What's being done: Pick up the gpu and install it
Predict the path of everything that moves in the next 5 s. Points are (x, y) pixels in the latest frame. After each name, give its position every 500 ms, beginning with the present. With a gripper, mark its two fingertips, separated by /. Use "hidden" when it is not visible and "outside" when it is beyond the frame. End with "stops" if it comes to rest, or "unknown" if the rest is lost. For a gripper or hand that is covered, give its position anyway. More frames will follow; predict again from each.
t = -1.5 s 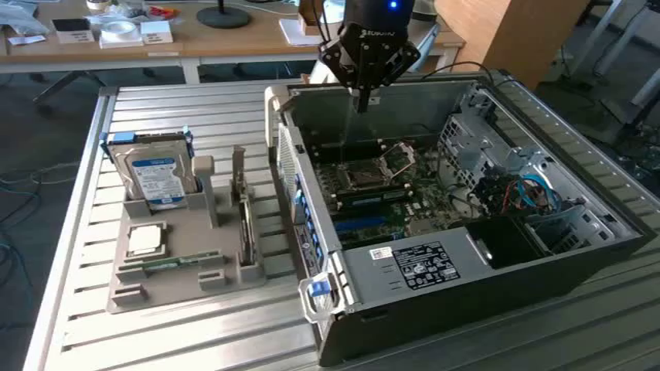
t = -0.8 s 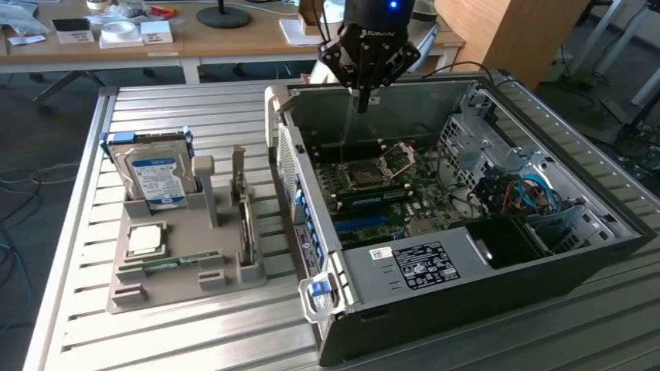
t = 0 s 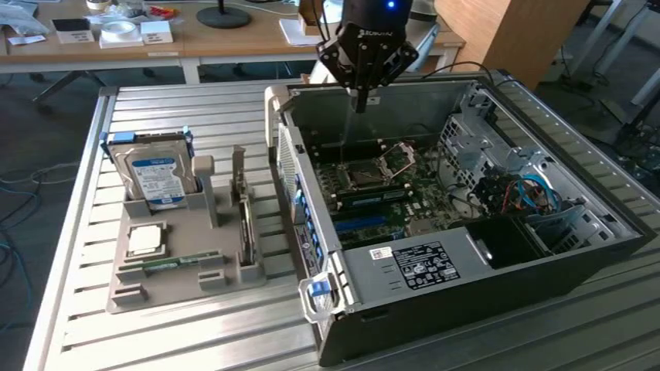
gripper: (358, 109)/(357, 109) (353, 110)/(352, 110) (347, 110)/(346, 110) (341, 111)/(341, 111) (337, 111)/(336, 111) (332, 112)/(332, 112) (327, 112)/(326, 112) (321, 112)/(321, 113) (316, 113)/(315, 113) (309, 113)/(308, 113) (301, 114)/(300, 114)

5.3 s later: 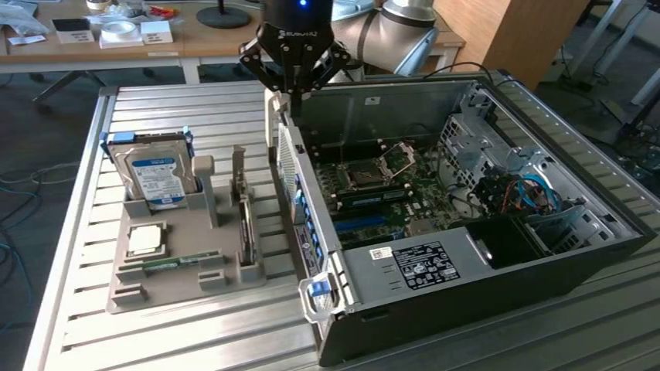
gripper: (296, 114)/(295, 115) (288, 115)/(288, 115) (282, 116)/(281, 116) (279, 116)/(279, 116) (278, 116)/(277, 116) (272, 116)/(272, 116) (266, 117)/(265, 117) (260, 117)/(259, 117) stops

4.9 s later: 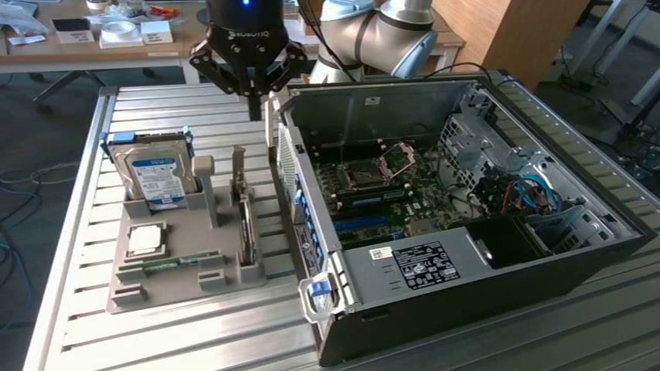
gripper: (255, 118)/(255, 118) (254, 118)/(253, 118) (245, 119)/(244, 119) (236, 120)/(235, 120) (230, 120)/(230, 120) (230, 121)/(230, 121) (231, 125)/(231, 125) (232, 130)/(231, 130) (233, 136)/(232, 136) (233, 141)/(232, 141) (231, 142)/(230, 142)

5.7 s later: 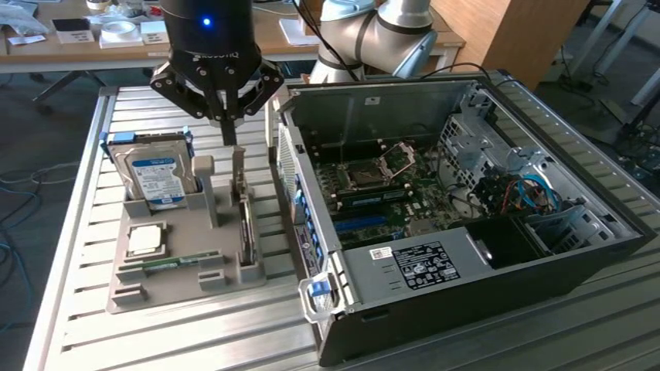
gripper: (231, 142)/(230, 142) (231, 142)/(230, 142) (234, 142)/(228, 142) (241, 141)/(219, 143) (244, 141)/(216, 143) (244, 141)/(216, 143) (244, 142)/(217, 144) (244, 142)/(217, 144) (244, 143)/(217, 145) (245, 147)/(218, 149) (245, 153)/(219, 155)

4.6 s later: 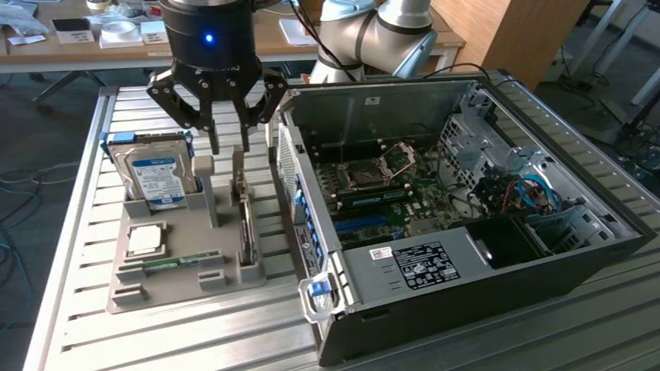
gripper: (245, 148)/(218, 150) (246, 154)/(219, 156) (246, 158)/(219, 160) (246, 158)/(219, 160) (246, 158)/(219, 160) (246, 159)/(220, 161) (246, 162)/(220, 164) (247, 165)/(221, 167) (247, 168)/(221, 170) (247, 170)/(222, 173) (247, 173)/(222, 176)

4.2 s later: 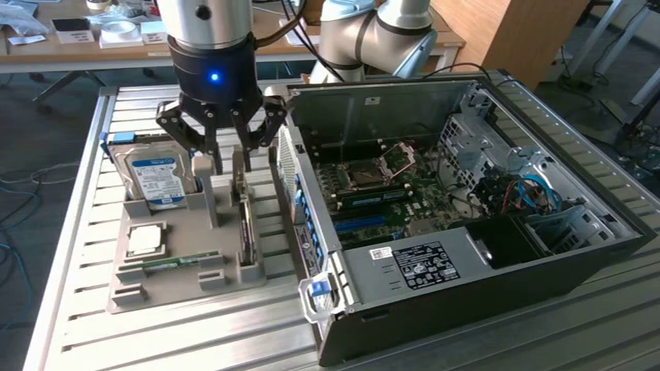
gripper: (247, 169)/(221, 171) (247, 171)/(222, 174) (248, 175)/(223, 177) (248, 179)/(223, 181) (248, 180)/(224, 183) (248, 181)/(224, 183) (249, 184)/(224, 186) (250, 187)/(226, 190) stops

